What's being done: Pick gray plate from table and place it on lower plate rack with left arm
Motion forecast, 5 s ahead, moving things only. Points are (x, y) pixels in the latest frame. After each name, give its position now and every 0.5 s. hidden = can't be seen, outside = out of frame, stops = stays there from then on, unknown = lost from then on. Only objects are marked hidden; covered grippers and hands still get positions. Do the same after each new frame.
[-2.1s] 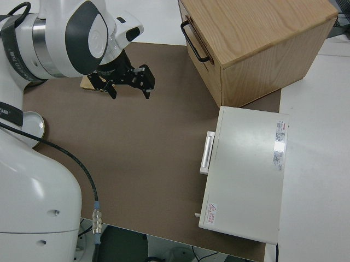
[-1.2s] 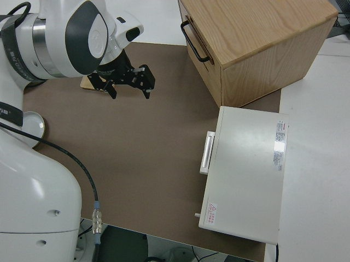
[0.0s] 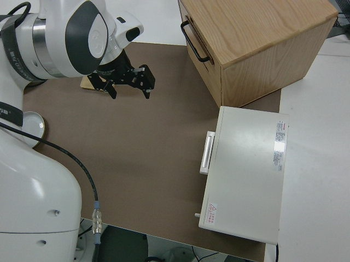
gray plate: (25, 131) (25, 131) (25, 131) (25, 131) (25, 131) (24, 132) (23, 131) (23, 130) (14, 121) (4, 114) hidden

